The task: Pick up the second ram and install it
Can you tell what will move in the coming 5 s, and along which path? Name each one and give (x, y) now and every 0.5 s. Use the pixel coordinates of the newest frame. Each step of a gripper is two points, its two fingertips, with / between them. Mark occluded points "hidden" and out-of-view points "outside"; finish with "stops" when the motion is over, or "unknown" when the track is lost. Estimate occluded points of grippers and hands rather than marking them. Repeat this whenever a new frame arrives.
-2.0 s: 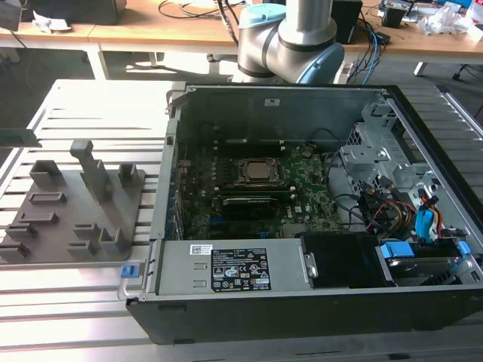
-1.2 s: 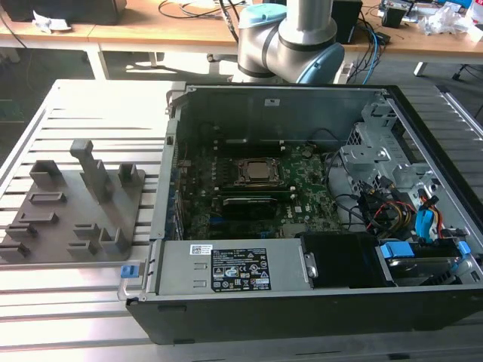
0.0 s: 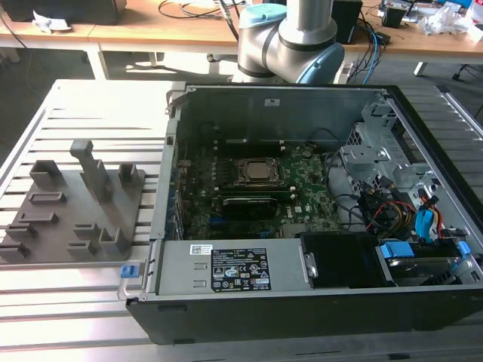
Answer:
green RAM stick: hidden hidden hidden hidden hidden hidden hidden hidden hidden (18, 18) (61, 39)
gripper: outside outside outside outside outside outside outside outside outside outside (41, 47)/(39, 50)

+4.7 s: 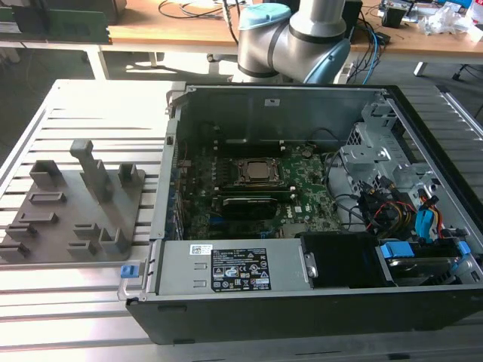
green RAM stick: (36, 26) (77, 47) (107, 63) (131, 76) (150, 87) (169, 98) (189, 105) (214, 111) (239, 116) (257, 116) (272, 116)
gripper: (6, 34)/(4, 36) (62, 57)/(60, 60) (89, 73)/(88, 75) (114, 86)/(113, 89) (135, 98)/(134, 100) (155, 108)/(155, 110) (173, 114)/(172, 117) (200, 120)/(200, 122) (228, 125)/(228, 127) (246, 126)/(246, 128) (263, 123)/(263, 125)

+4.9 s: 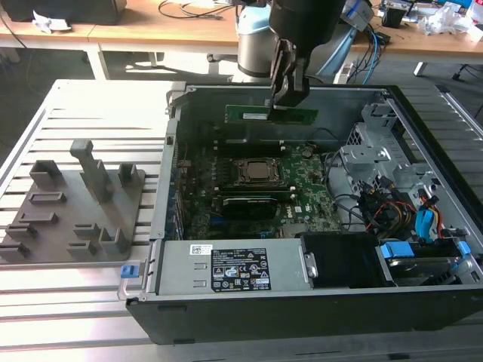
green RAM stick: (271, 115) (277, 118) (284, 120) (286, 125) (285, 132) (286, 134) (286, 135) (284, 136) (279, 143) (274, 151) (272, 157)
gripper: (261, 123)/(261, 125) (271, 121)/(271, 123) (276, 125)/(276, 127) (275, 132)/(276, 134) (276, 142)/(276, 144) (276, 143)/(276, 144) (276, 143)/(276, 144) (275, 143)/(275, 145) (272, 149)/(272, 151) (264, 158)/(264, 160) (262, 164)/(262, 166)

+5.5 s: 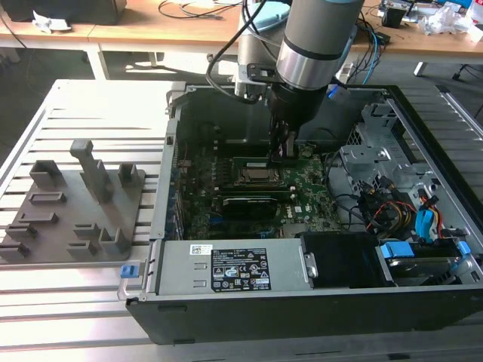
green RAM stick: (269, 164) (266, 171) (263, 174) (260, 179) (257, 184) stops
gripper: (261, 170)/(261, 171) (258, 176)/(258, 178) (255, 180)/(255, 181) (249, 187)/(249, 188) stops

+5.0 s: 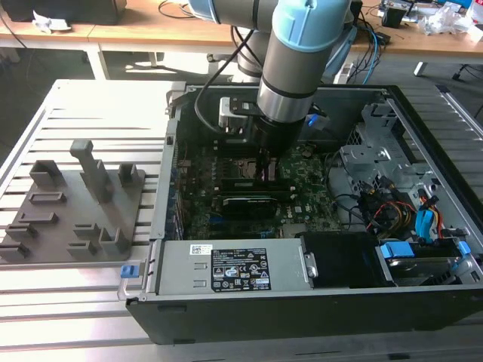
gripper: (248, 190)/(248, 191) (248, 190)/(248, 192) (247, 191)/(247, 193) (247, 192)/(247, 193) (247, 193)/(247, 195) (247, 194)/(247, 196) (247, 190)/(247, 198) (248, 178)/(248, 182) (250, 175)/(250, 175) (255, 175)/(255, 175) (255, 175)/(255, 175)

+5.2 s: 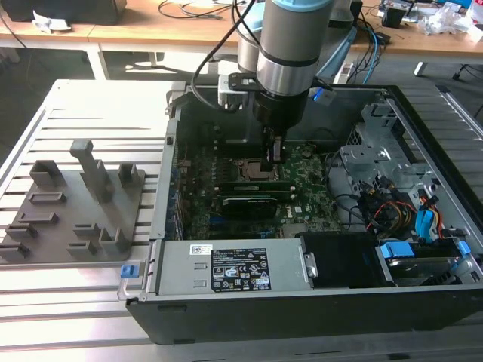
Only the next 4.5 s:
gripper: (255, 175)/(255, 175) (271, 182)/(271, 183) (274, 188)/(274, 188) (275, 187)/(275, 187) (262, 184)/(262, 184) (247, 184)/(247, 185) (236, 186)/(236, 186) (232, 189)/(232, 189) (233, 188)/(233, 188) (247, 186)/(247, 186)

